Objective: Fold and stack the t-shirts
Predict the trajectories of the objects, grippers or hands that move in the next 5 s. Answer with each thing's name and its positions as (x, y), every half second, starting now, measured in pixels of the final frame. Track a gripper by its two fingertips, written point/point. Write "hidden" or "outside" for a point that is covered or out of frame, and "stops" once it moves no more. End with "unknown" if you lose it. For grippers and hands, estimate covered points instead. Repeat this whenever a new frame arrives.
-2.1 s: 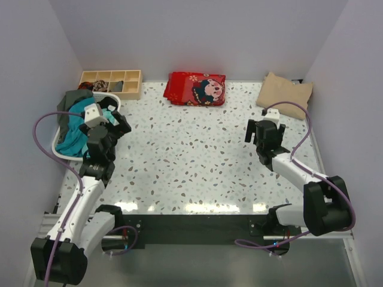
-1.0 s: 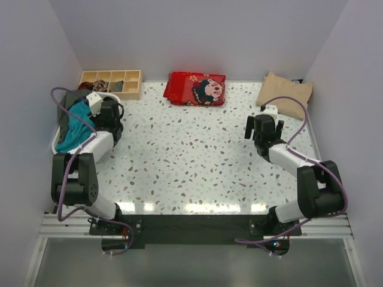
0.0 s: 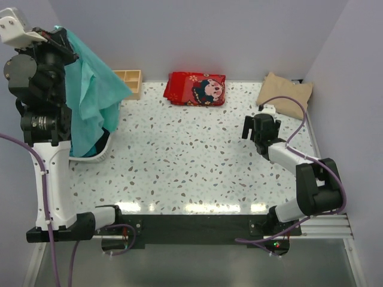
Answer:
mint green t-shirt: (92, 93) (135, 99) (156, 130) (160, 139) (158, 139) (161, 140) (182, 138) (200, 143) (177, 179) (163, 200) (163, 200)
robot's left gripper: (61, 28)/(61, 28) (122, 45)/(122, 45) (173, 117)/(173, 117) (162, 108)/(162, 108) (159, 111)/(159, 111) (156, 111)/(156, 111) (148, 108)/(148, 108) (130, 114)/(130, 114) (141, 120)/(141, 120) (157, 138)/(158, 138) (149, 132)/(166, 130)
robot's right gripper: (248, 131)/(268, 134) (246, 132)/(265, 134) (219, 130)/(233, 125) (193, 141)/(200, 143) (180, 139)/(183, 145) (187, 144)/(187, 144) (229, 118)/(229, 118) (281, 121)/(281, 121) (273, 131)/(273, 131) (244, 137)/(262, 134) (229, 127)/(251, 124)

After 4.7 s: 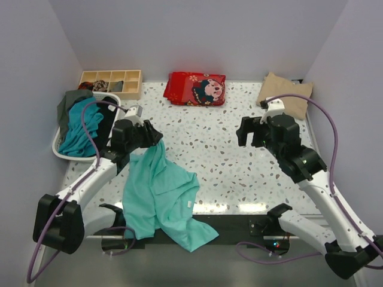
mint green t-shirt: (163, 200) (163, 200) (163, 200) (163, 200) (163, 200) (167, 194) (189, 183) (191, 182) stops
robot's left gripper: (154, 135)/(162, 135) (148, 130)/(165, 128) (143, 130)/(161, 128) (132, 139)/(151, 134) (131, 139)/(150, 134) (131, 140)/(150, 135) (136, 143)/(155, 139) (140, 145)/(158, 141) (147, 143)/(148, 142) (136, 140)/(153, 137) (142, 146)/(149, 145)
robot's right gripper: (237, 131)/(260, 128) (220, 129)/(240, 125) (197, 151)/(213, 145) (182, 180)/(195, 170) (178, 187)/(189, 178) (195, 164)/(195, 164) (239, 143)/(239, 143) (242, 143)/(242, 143) stops

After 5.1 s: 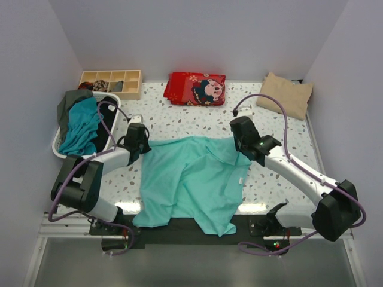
mint green t-shirt: (191, 181) (193, 175) (193, 175) (196, 171) (207, 163) (205, 165) (199, 170) (198, 165) (201, 153) stops
robot's left gripper: (144, 145)/(146, 145) (142, 134)/(143, 134) (142, 133)/(142, 133) (141, 129)/(141, 129) (141, 126)/(141, 126) (132, 130)/(132, 130) (143, 129)/(143, 129) (150, 122)/(150, 122) (134, 120)/(145, 117) (148, 118)/(164, 114) (155, 153)/(170, 151)
robot's right gripper: (243, 140)/(243, 140) (247, 139)/(247, 139) (248, 139)/(248, 139) (254, 135)/(254, 135) (272, 133)/(272, 133) (280, 137)/(280, 137) (254, 124)/(254, 124) (244, 113)/(244, 113) (245, 109)/(253, 109) (240, 112)/(257, 113) (232, 164)/(246, 164)

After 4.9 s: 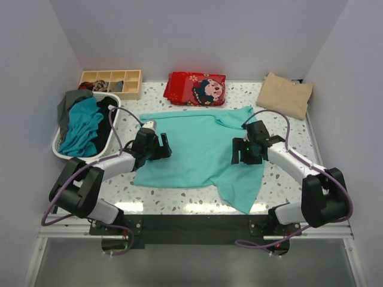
mint green t-shirt: (202, 153) (197, 160) (194, 165) stops
robot's left gripper: (155, 153)/(170, 151) (151, 162)/(166, 159) (145, 171)/(162, 168) (131, 136)/(149, 129) (124, 140)/(142, 132) (123, 142)/(140, 133) (124, 142)/(141, 133) (126, 141)/(139, 135) (127, 141)/(136, 137) (128, 137)/(134, 134) (130, 134)/(131, 134)
robot's right gripper: (232, 162)/(246, 163) (231, 184)/(245, 186) (240, 182)/(257, 187) (232, 127)/(248, 130) (237, 122)/(245, 127) (233, 122)/(240, 126) (233, 128)/(238, 131) (234, 129)/(234, 129) (234, 122)/(234, 122) (234, 121)/(234, 121) (237, 117)/(237, 117)

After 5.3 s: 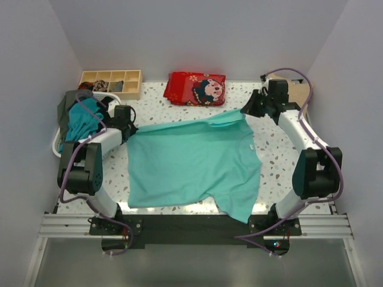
mint green t-shirt: (194, 163) (194, 165) (194, 167) (194, 167) (196, 169) (197, 170) (197, 171) (197, 171) (197, 166) (197, 153) (197, 152)
robot's left gripper: (130, 130)/(130, 130) (128, 129)/(129, 129) (133, 135)/(133, 135) (131, 127)/(131, 127) (133, 138)/(133, 138) (133, 148)/(133, 148) (126, 156)/(139, 149) (147, 142)/(158, 137) (150, 135)/(160, 131) (152, 122)/(163, 118) (139, 113)/(156, 107)
robot's right gripper: (242, 111)/(242, 111) (244, 123)/(244, 123) (244, 124)/(244, 124) (244, 124)/(244, 124) (245, 131)/(245, 131) (250, 148)/(250, 148) (249, 138)/(258, 140) (233, 135)/(239, 137) (234, 132)/(241, 134) (233, 120)/(241, 122) (243, 107)/(254, 110)

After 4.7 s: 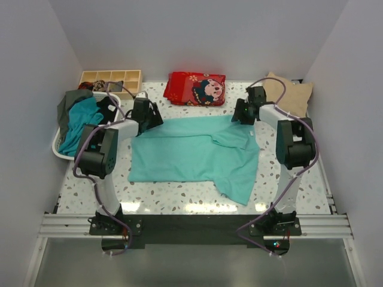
mint green t-shirt: (197, 152) (197, 152) (197, 152) (197, 152) (197, 152) (196, 151) (196, 149) (196, 148) (195, 146) stops
robot's left gripper: (150, 124)/(162, 120) (136, 127)/(152, 121) (124, 173)/(138, 162) (120, 183)/(135, 171) (122, 182)/(136, 170) (126, 179)/(137, 170) (131, 178)/(138, 173) (136, 172)/(136, 172) (134, 164)/(134, 164) (133, 159)/(133, 159) (138, 148)/(138, 148)
robot's right gripper: (233, 120)/(242, 122) (244, 124)/(256, 126) (245, 166)/(255, 170) (246, 187)/(256, 192) (245, 196)/(252, 200) (244, 190)/(244, 190) (249, 173)/(249, 173) (250, 168)/(250, 168) (254, 160)/(254, 160) (252, 148)/(252, 148) (247, 139)/(247, 139)

